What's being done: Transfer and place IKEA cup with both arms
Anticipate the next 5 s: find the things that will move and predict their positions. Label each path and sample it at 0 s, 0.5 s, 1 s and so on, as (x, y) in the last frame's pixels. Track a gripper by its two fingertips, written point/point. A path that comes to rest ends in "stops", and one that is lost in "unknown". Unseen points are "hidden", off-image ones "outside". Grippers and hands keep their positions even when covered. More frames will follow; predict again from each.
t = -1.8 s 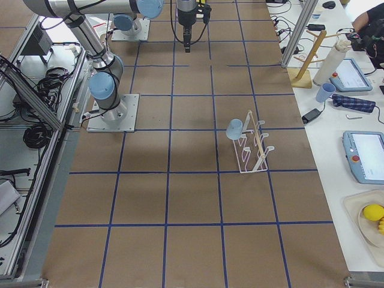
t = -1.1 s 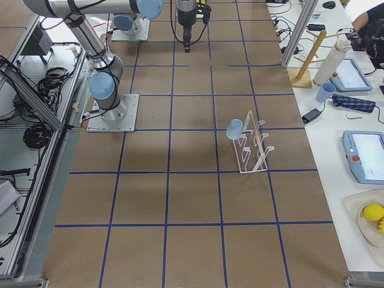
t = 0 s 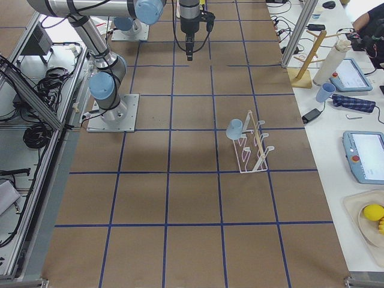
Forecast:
robot's right gripper: (192, 49)/(190, 61) (195, 62)/(194, 76) (208, 75)/(210, 89) (215, 94)/(220, 109) (224, 106)/(231, 120) (229, 115)/(237, 128) (232, 117)/(239, 131) (231, 118)/(239, 132) (231, 120)/(238, 133) (232, 122)/(237, 132) (234, 121)/(240, 131)

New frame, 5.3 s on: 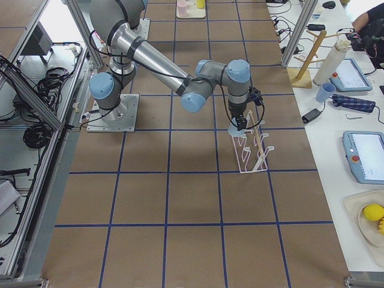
light blue cup: (237, 127) (234, 120) (231, 112) (225, 91) (219, 63) (212, 33) (209, 17) hidden hidden hidden hidden
robot's left gripper: outside outside outside outside outside outside outside (200, 2)/outside (200, 2)/outside (201, 0)/outside outside
robot's right gripper: (235, 120)/(240, 130) (232, 114)/(238, 124) (228, 104)/(234, 114) (223, 84)/(226, 94) (220, 59)/(221, 69) (213, 28)/(212, 39) outside/(206, 10) outside stops

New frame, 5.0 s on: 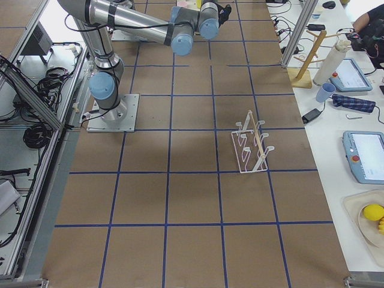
robot's left gripper: outside outside outside outside outside outside outside outside (204, 2)/(204, 2) outside (204, 1)/(204, 2)
robot's right gripper: outside outside outside outside outside outside outside/(207, 1) outside/(218, 12) (225, 13)/(214, 30) (212, 29)/(202, 44) (202, 46)/(198, 59)

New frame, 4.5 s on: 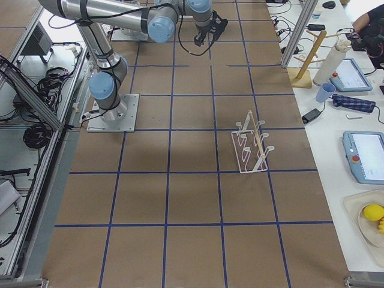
robot's left gripper: outside (204, 1)/(204, 1) (202, 4)/(202, 5) (201, 5)/(201, 6) (201, 6)/(201, 6) (201, 7)/(201, 7) (201, 7)/(201, 8) (202, 1)/(201, 4) outside outside outside
robot's right gripper: (213, 27)/(203, 43) (203, 46)/(198, 59) (193, 46)/(191, 58) (192, 45)/(191, 57) (192, 46)/(190, 58) (189, 47)/(188, 58) (189, 46)/(188, 58) (189, 46)/(188, 58) (190, 46)/(188, 57) (194, 44)/(193, 56) (195, 44)/(193, 56)

